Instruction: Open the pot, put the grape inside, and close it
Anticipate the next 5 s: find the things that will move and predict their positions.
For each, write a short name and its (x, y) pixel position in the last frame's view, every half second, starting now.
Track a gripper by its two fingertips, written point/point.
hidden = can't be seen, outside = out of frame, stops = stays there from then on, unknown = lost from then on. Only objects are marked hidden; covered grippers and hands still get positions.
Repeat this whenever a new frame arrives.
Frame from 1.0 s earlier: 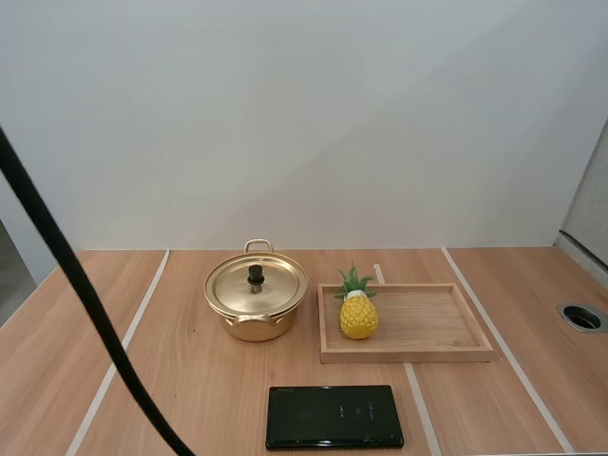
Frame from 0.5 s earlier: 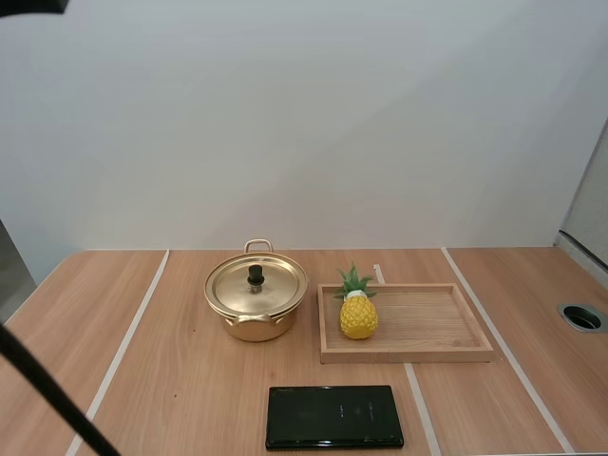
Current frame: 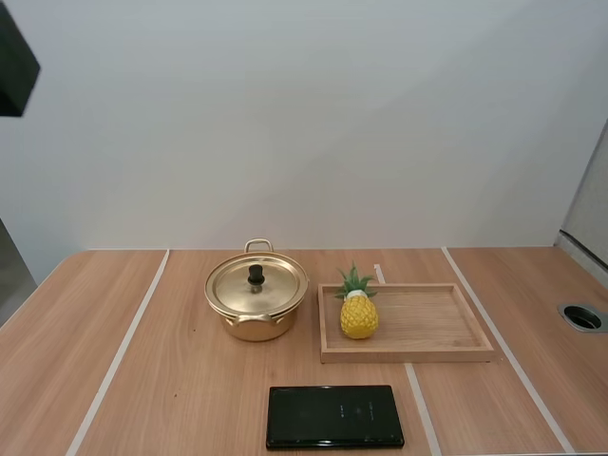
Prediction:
robot's left gripper: outside (40, 74)/(43, 75) (151, 231)/(153, 231) (163, 288)/(174, 289) (170, 307)/(189, 310) (186, 320)/(186, 320) (190, 324)/(191, 324) (184, 324)/(184, 324) stops
robot's right gripper: outside (600, 26)/(600, 26) (463, 249)/(463, 249) (451, 276)/(451, 276) (437, 304)/(437, 304) (437, 309)/(437, 309) (433, 341)/(433, 341) (435, 338)/(435, 338) (430, 338)/(430, 338) stops

